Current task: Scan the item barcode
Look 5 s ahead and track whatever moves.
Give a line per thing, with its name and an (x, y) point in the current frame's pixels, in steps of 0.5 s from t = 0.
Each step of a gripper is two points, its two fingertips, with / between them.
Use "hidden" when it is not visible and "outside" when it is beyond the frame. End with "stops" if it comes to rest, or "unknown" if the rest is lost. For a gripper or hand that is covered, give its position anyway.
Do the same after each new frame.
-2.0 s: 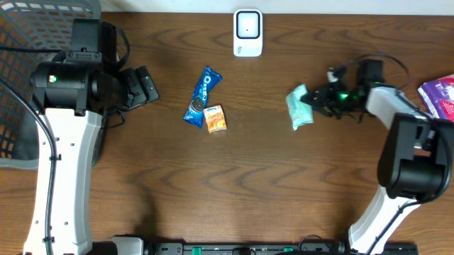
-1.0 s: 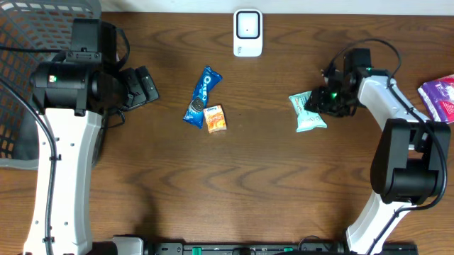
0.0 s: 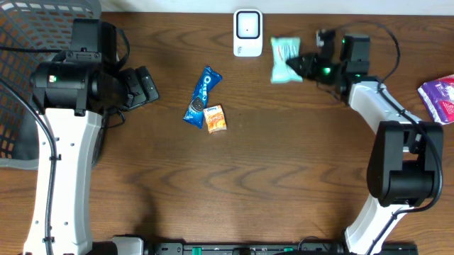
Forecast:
mint green packet: (286, 59) (254, 23) (246, 16) (258, 14) (315, 35) (373, 56) (408, 70) (411, 74) stops
right gripper: (287, 62)/(289, 65) (253, 31)/(256, 35) (247, 19)/(250, 24) (259, 16)/(262, 21) (316, 35)/(319, 40) (373, 55)/(376, 59) (415, 62)/(420, 68) (435, 52)/(442, 60) (370, 63)/(384, 69) (248, 88)/(272, 90) (218, 121)/(230, 123)

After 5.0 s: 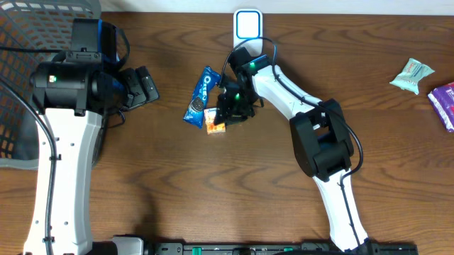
small orange tissue pack: (215, 120) (247, 122) (255, 123) (255, 123) (255, 123) (255, 123) (255, 123) (255, 123) (255, 123) (250, 120) (247, 106)
right gripper: (216, 121)/(227, 123) (252, 120)/(270, 122) (258, 119)/(278, 120) (245, 123)/(269, 120) (256, 111)/(281, 111) (260, 118)/(280, 121) (259, 123)/(273, 128) (259, 122)/(269, 128) (258, 122)/(265, 127) (254, 120)/(257, 123) (251, 107)/(254, 109)

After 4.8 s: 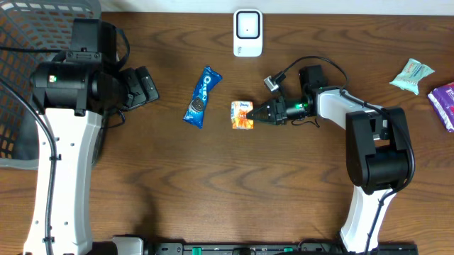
small orange tissue pack: (242, 115) (257, 89) (262, 76) (266, 69) (263, 48) (257, 15) hidden hidden hidden hidden (394, 56)
right gripper: (246, 115)/(249, 117) (261, 90)/(263, 92) (266, 77)/(267, 79) (270, 71)/(271, 73) (266, 51)/(268, 54) (259, 18)/(262, 20) (255, 5)/(259, 6) (252, 7)/(256, 7) (282, 16)/(287, 17) (334, 32)/(340, 33) (389, 51)/(395, 52)

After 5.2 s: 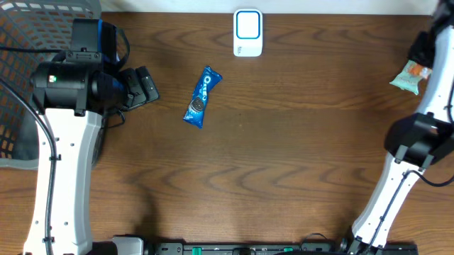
small orange tissue pack: (420, 70) (421, 98) (423, 112) stops
blue Oreo packet: (202, 97) (202, 97) (202, 97) (202, 97) (202, 97) (203, 99) (204, 101) (235, 84) (255, 123) (255, 131) (255, 134)
right gripper: (416, 64)/(422, 65) (416, 74)/(429, 79) (401, 75)/(420, 81) (296, 62)/(329, 72) (205, 78)/(236, 81) (203, 92)/(223, 94) (200, 106)/(211, 108) (231, 81)/(236, 86) (251, 113)/(255, 118) (273, 108)/(286, 111) (260, 119)/(279, 117)

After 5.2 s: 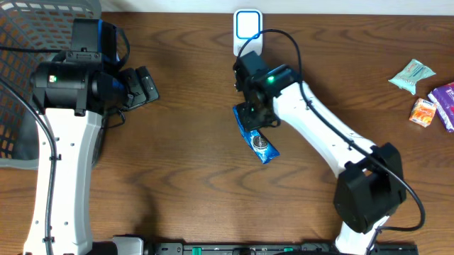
blue Oreo packet: (255, 134) (257, 133) (258, 132) hidden hidden hidden hidden (278, 115) (276, 111) (284, 115) (299, 127)
right gripper: (245, 127)/(267, 124) (249, 135)/(268, 130) (252, 139)/(267, 134) (254, 139)/(265, 135) (256, 139)/(264, 136) (263, 138)/(270, 134) (271, 135)/(278, 133) (273, 122)/(280, 122) (273, 108)/(278, 111) (287, 109)/(294, 114) (311, 116)/(322, 123)

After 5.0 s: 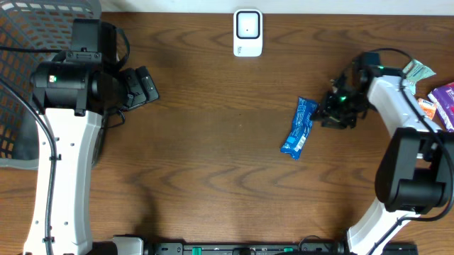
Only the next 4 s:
blue Oreo packet: (300, 127) (296, 126) (284, 120) (270, 123) (266, 125) (266, 125) (270, 136) (271, 137) (267, 130)
right gripper: (312, 117)/(323, 124) (304, 122)/(310, 127) (290, 114)/(294, 118) (278, 115)/(285, 120) (272, 121)/(284, 126) (269, 126)/(285, 129) (271, 137)/(289, 139) (274, 144)/(293, 146) (275, 141)/(289, 143)

